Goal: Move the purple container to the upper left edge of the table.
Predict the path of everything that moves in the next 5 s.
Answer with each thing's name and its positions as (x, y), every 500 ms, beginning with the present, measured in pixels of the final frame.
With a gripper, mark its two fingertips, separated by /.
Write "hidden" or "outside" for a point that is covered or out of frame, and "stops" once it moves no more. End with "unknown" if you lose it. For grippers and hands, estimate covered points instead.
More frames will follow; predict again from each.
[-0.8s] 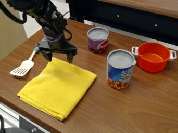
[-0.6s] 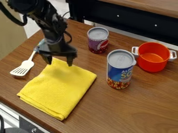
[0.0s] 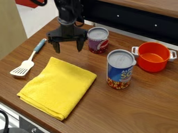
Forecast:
purple can with gray lid: (98, 40) (98, 40) (98, 40) (98, 40) (98, 40) (98, 40) (97, 40) (92, 41) (84, 40) (77, 39) (70, 37)
black robot gripper: (58, 53)/(79, 51) (83, 47)/(106, 45) (85, 48)/(108, 44) (90, 47)/(111, 42) (97, 44)/(115, 37) (105, 48)/(118, 38) (107, 50)/(116, 40) (98, 51)/(108, 41) (85, 50)/(99, 41) (76, 46)/(91, 38) (69, 44)/(84, 37)

